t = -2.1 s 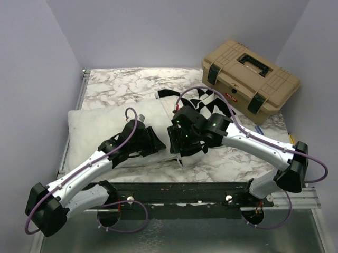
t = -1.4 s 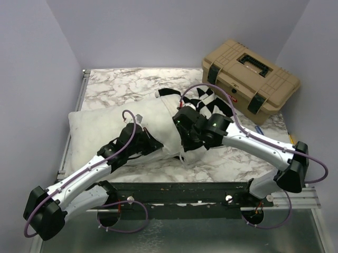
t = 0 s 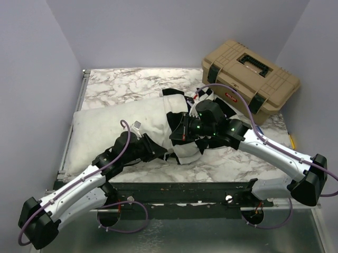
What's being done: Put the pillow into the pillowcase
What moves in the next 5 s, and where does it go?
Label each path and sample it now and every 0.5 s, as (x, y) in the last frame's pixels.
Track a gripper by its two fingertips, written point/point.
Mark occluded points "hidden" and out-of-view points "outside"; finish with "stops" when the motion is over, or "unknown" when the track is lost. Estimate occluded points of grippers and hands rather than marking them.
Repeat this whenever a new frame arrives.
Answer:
white pillow: (135, 133) (138, 131) (138, 126) (133, 119) (133, 119) (133, 119) (137, 121) (138, 122) stops
black-and-white checkered pillowcase: (195, 123) (196, 123) (193, 116) (185, 103) (187, 106) (187, 106) (190, 106) (190, 105) (190, 104) (190, 104) (193, 106)
robot's left gripper: (165, 152)/(167, 150) (188, 148)/(188, 147) (189, 120)/(189, 120) (175, 112)/(175, 112) (175, 114)/(175, 114) (178, 111)/(178, 111) (193, 104)/(193, 104) (192, 107)/(192, 107) (190, 106)/(190, 106) (194, 104)/(194, 104) (198, 108)/(204, 107)
robot's right gripper: (171, 137)/(171, 137) (170, 134)/(170, 134) (169, 126)/(169, 126) (174, 129)/(182, 130) (194, 129)/(208, 133) (187, 125)/(187, 125) (191, 140)/(191, 140) (200, 136)/(211, 139) (194, 119)/(207, 121) (193, 123)/(195, 125) (194, 121)/(194, 121)

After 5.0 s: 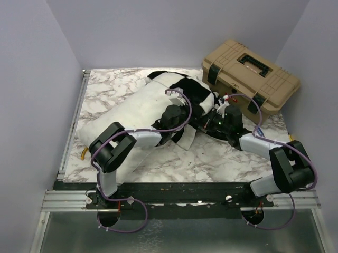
white pillow: (140, 122) (150, 124) (151, 125) (147, 128) (143, 131) (140, 133) (140, 133) (143, 133) (153, 128) (152, 128) (151, 130)
black-and-white checkered pillowcase: (193, 106) (202, 109) (204, 110) (205, 114) (205, 118) (206, 121) (206, 121) (205, 121) (202, 124) (201, 128) (202, 128)
robot's left gripper: (197, 108)/(204, 107) (211, 103)/(211, 103) (207, 99)/(207, 99) (195, 110)/(195, 110) (179, 117)/(190, 115) (153, 127)/(170, 125) (153, 135)/(162, 133) (159, 134)/(159, 134) (164, 120)/(164, 119) (161, 131)/(169, 130) (185, 140)/(187, 141)
robot's right gripper: (194, 121)/(194, 121) (198, 125)/(198, 125) (198, 143)/(198, 143) (200, 130)/(211, 129) (192, 103)/(206, 102) (178, 103)/(193, 98) (188, 110)/(191, 109) (185, 109)/(185, 109) (170, 127)/(170, 127) (172, 124)/(172, 124) (171, 123)/(171, 123)

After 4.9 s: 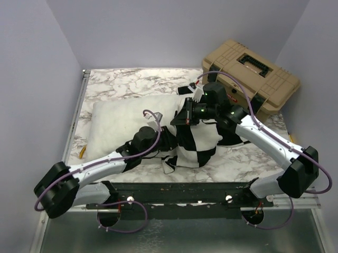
white pillow: (151, 130) (152, 132) (146, 125) (136, 122) (120, 126) (131, 129) (135, 129) (132, 131) (128, 132) stops
black-and-white checkered pillowcase: (201, 129) (207, 124) (197, 106) (177, 90) (147, 86) (157, 85) (164, 89) (161, 93) (154, 95) (163, 101) (168, 104)
robot's left gripper: (180, 141)/(182, 141) (200, 129)/(200, 129) (197, 118)/(197, 118) (185, 106)/(185, 106) (150, 102)/(150, 102) (172, 104)/(172, 104) (189, 109)/(189, 109) (159, 122)/(168, 121) (135, 132)/(154, 129) (127, 140)/(146, 137) (98, 144)/(118, 137)
robot's right gripper: (171, 123)/(171, 123) (171, 118)/(171, 118) (170, 114)/(170, 114) (169, 122)/(169, 122) (170, 124)/(170, 124) (164, 126)/(164, 126) (163, 131)/(163, 131) (163, 145)/(174, 143) (157, 122)/(174, 115) (155, 109)/(173, 102) (151, 97)/(162, 92)

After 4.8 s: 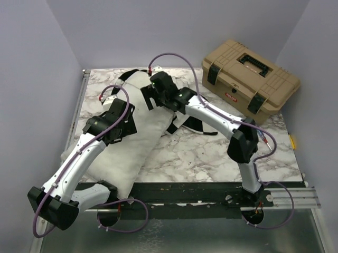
white pillow: (128, 133) (132, 130) (148, 122) (153, 126) (159, 130) (166, 131) (169, 130) (181, 110) (188, 94) (185, 91) (182, 89)
black-and-white checkered pillowcase: (168, 104) (169, 104) (177, 104) (190, 114) (203, 124) (212, 127) (214, 126) (220, 130) (222, 134) (219, 135) (215, 137)
robot's left gripper: (109, 135)/(130, 130) (113, 145)/(114, 145) (133, 119)/(133, 119) (142, 115)/(152, 111) (107, 138)/(125, 131) (137, 123)/(137, 123) (138, 120)/(139, 119) (97, 97)/(114, 90) (137, 146)/(145, 135) (185, 148)/(198, 143) (180, 134)/(180, 134)
robot's right gripper: (149, 102)/(166, 94) (158, 92)/(158, 92) (151, 114)/(151, 114) (170, 121)/(181, 119) (173, 119)/(191, 113) (145, 137)/(161, 128) (142, 130)/(142, 130) (177, 93)/(177, 93) (199, 85)/(199, 85) (203, 76)/(203, 76) (207, 73)/(207, 73)

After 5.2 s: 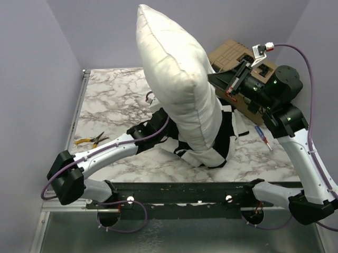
white pillow: (182, 87) (186, 95) (189, 100) (190, 100) (169, 80) (163, 100) (172, 117) (182, 115) (206, 94) (210, 97) (210, 97)
black-and-white checkered pillowcase: (211, 136) (213, 141) (214, 143) (215, 143) (186, 127) (174, 143) (172, 145) (172, 143) (181, 136) stops
robot's left gripper: (175, 124)/(184, 122) (150, 146)/(164, 142) (181, 143)/(191, 139) (186, 142)/(186, 142) (145, 92)/(145, 92) (138, 24)/(138, 24) (137, 83)/(152, 78) (119, 90)/(139, 84) (122, 124)/(141, 120) (131, 152)/(145, 144) (153, 132)/(154, 132)
robot's right gripper: (205, 76)/(205, 76) (209, 83)/(209, 83) (211, 83)/(211, 83) (213, 84)/(213, 84) (193, 71)/(193, 71) (190, 93)/(190, 93) (203, 111)/(203, 111) (222, 99)/(222, 99) (239, 90)/(239, 90) (248, 95)/(248, 95) (248, 95)/(248, 95)

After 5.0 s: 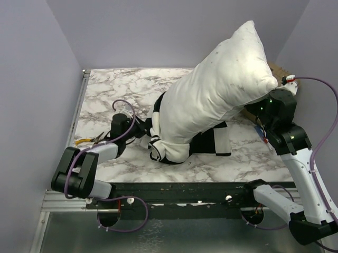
white pillow: (210, 97) (201, 81) (181, 71) (178, 135) (184, 138) (185, 141) (184, 147) (186, 153) (186, 155) (188, 154) (195, 137)
black-and-white checkered pillowcase: (182, 135) (164, 118) (111, 110) (115, 140) (117, 141) (123, 139) (140, 152) (151, 176) (147, 174) (148, 170) (150, 140)
robot's left gripper: (154, 126)/(154, 126) (126, 58)/(126, 58) (131, 6)/(131, 6) (147, 115)/(147, 115) (147, 106)/(147, 106) (166, 107)/(166, 107) (231, 156)/(231, 156) (194, 142)/(208, 143) (147, 119)/(165, 112) (171, 128)/(172, 128) (199, 82)/(199, 82)
robot's right gripper: (248, 95)/(248, 95) (226, 83)/(226, 83) (201, 75)/(201, 75) (219, 129)/(233, 132) (223, 111)/(241, 116) (228, 134)/(234, 142) (219, 140)/(219, 140) (220, 141)/(220, 141) (220, 138)/(220, 138) (220, 137)/(220, 137) (222, 130)/(222, 130)

